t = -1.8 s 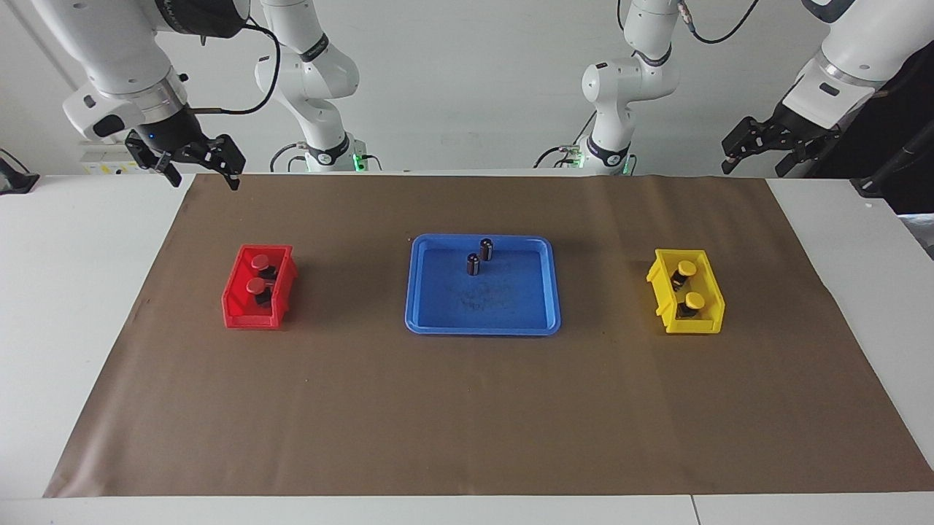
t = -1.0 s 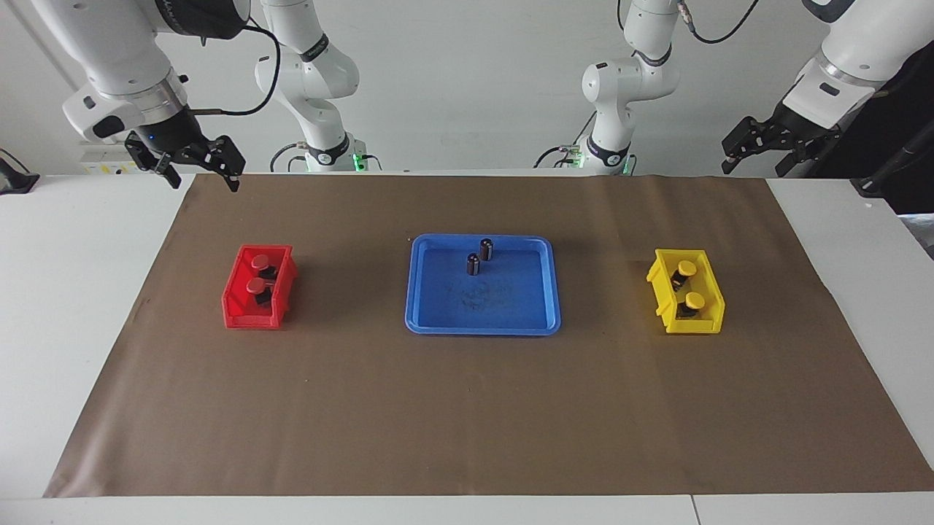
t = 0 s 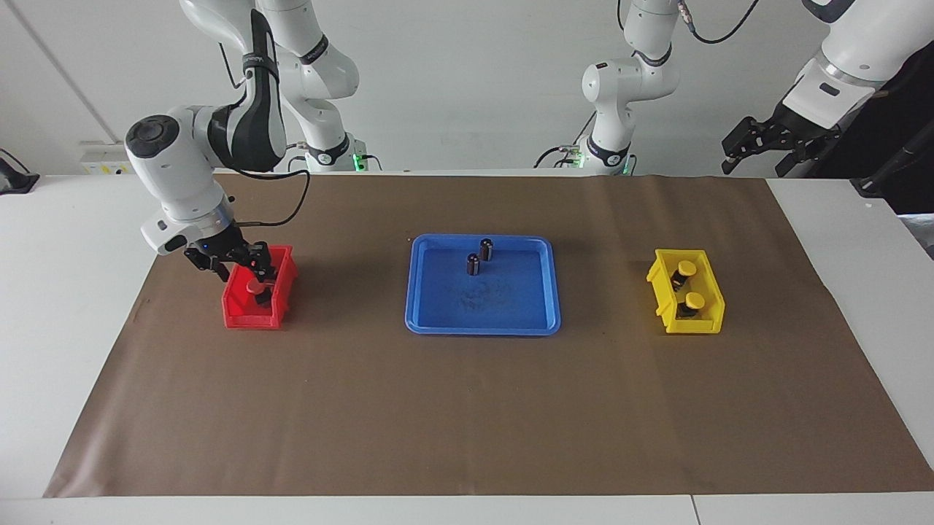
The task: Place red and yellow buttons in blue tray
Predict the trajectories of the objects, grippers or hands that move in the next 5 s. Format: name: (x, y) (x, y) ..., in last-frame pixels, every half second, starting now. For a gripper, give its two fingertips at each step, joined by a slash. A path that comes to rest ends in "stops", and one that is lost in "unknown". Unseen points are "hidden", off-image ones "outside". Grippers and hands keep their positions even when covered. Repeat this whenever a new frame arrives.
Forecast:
red push button: (258, 290) (258, 290) (258, 290) (258, 290) (259, 290) (264, 280) (311, 277) (430, 288) (462, 297) (471, 296) (471, 296)
robot's left gripper: (729, 170)/(779, 172) (729, 170)/(779, 172) (733, 172)/(784, 174) (739, 173)/(790, 174) (747, 175)/(799, 175) (749, 179)/(801, 178) (736, 216)/(787, 215) (695, 277)/(736, 275) (688, 292)/(720, 290) (683, 300)/(712, 298) (681, 301)/(709, 299)
robot's right gripper: (227, 279)/(261, 279) (239, 289)/(267, 289) (239, 290)/(266, 290) (242, 291)/(268, 291) (248, 292)/(266, 292) (230, 277)/(250, 276) (311, 280)/(332, 281) (420, 286)/(439, 288) (455, 294)/(472, 297) (459, 294)/(478, 297) (402, 289)/(444, 295)

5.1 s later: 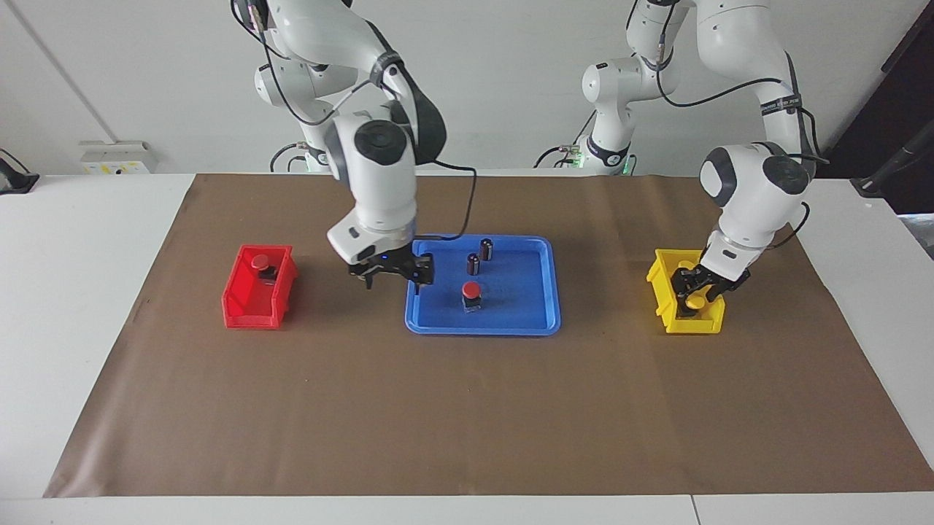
red push button: (264, 268) (264, 268) (264, 268) (264, 268) (264, 268) (264, 268) (264, 268) (260, 266) (312, 274) (390, 289) (406, 292)
yellow push button: (692, 305) (688, 304) (626, 293) (566, 283) (518, 284) (506, 291) stops
robot's left gripper: (681, 302)/(709, 300) (684, 304)/(701, 302) (693, 273)/(712, 271) (551, 276)/(568, 272) (508, 280)/(524, 276) (497, 289)/(513, 285) (493, 291)/(522, 283) (580, 266)/(624, 257) (721, 238)/(768, 237) (684, 256)/(718, 255) (680, 263)/(711, 262)
robot's right gripper: (371, 286)/(415, 292) (241, 252)/(279, 248) (237, 264)/(272, 261) (246, 270)/(276, 267) (245, 271)/(274, 267) (249, 270)/(277, 266) (253, 268)/(278, 264) (254, 267)/(270, 265) (295, 269)/(313, 268) (414, 289)/(430, 290) (425, 292)/(441, 292)

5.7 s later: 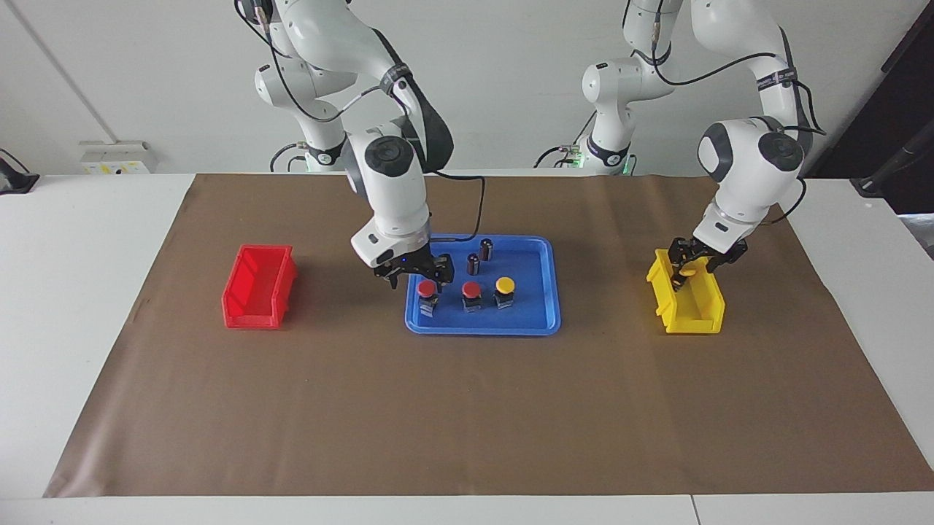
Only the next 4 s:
yellow push button: (683, 274) (683, 274) (685, 274) (682, 272) (625, 270) (564, 283) (543, 290) stops
robot's left gripper: (677, 271)/(708, 271) (674, 271)/(705, 270) (679, 273)/(697, 271) (697, 263)/(715, 261) (605, 265)/(623, 261) (548, 281)/(564, 277) (535, 287)/(552, 283) (532, 288)/(557, 281) (555, 277)/(595, 269)
robot's right gripper: (395, 286)/(437, 290) (264, 244)/(312, 248) (151, 188)/(205, 193) (143, 180)/(196, 185) stops

